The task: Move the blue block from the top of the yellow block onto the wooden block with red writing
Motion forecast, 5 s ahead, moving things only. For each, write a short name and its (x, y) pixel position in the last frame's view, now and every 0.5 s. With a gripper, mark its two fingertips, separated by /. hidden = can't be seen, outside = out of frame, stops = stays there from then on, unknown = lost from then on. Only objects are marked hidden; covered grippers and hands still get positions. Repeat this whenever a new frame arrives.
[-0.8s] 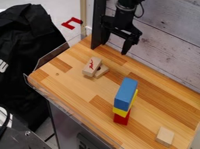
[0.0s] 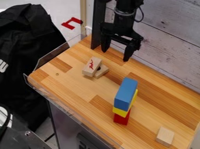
blue block: (126, 94) (126, 94) (126, 94) (126, 94) (126, 94) (126, 94) (126, 94) (126, 94) (125, 91) (121, 83) (108, 69)
black robot gripper: (104, 52)/(125, 61) (110, 53)/(133, 65) (113, 56)/(138, 69) (112, 63)/(139, 76) (112, 70)/(140, 84) (113, 79)/(141, 92) (113, 88)/(140, 100) (111, 91)/(138, 102) (113, 88)/(135, 97) (113, 81)/(130, 88) (100, 67)/(116, 73)

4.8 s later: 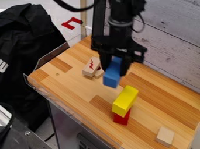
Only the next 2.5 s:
blue block: (113, 72) (100, 65) (87, 57) (88, 60) (90, 58) (89, 60)
black robot gripper: (105, 70)/(122, 76) (92, 63)/(108, 68) (80, 56)/(94, 61) (81, 58)/(95, 63) (83, 57)/(97, 61) (81, 59)/(95, 63)

